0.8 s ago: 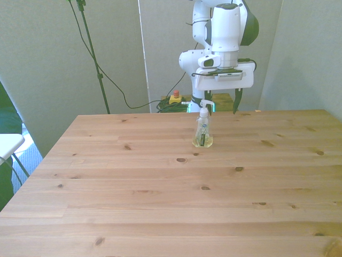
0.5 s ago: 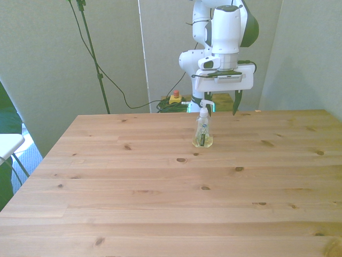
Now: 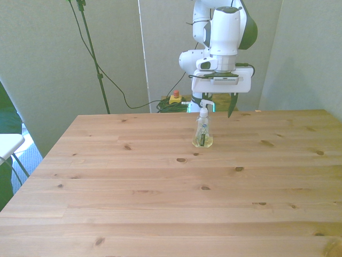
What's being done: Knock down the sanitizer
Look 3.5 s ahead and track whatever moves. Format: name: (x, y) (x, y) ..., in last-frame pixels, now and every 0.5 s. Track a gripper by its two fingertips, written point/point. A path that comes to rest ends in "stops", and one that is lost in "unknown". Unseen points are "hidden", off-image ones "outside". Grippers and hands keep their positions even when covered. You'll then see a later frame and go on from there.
clear sanitizer pump bottle: (203, 129) (203, 129) (203, 130) (199, 158) (198, 164) stops
robot gripper: (206, 118)/(229, 118) (203, 119)/(214, 120) (204, 127)/(207, 127) (197, 136)/(198, 136) (190, 150)/(192, 150) (192, 149)/(198, 150) (195, 145)/(208, 147) (198, 141)/(217, 143)

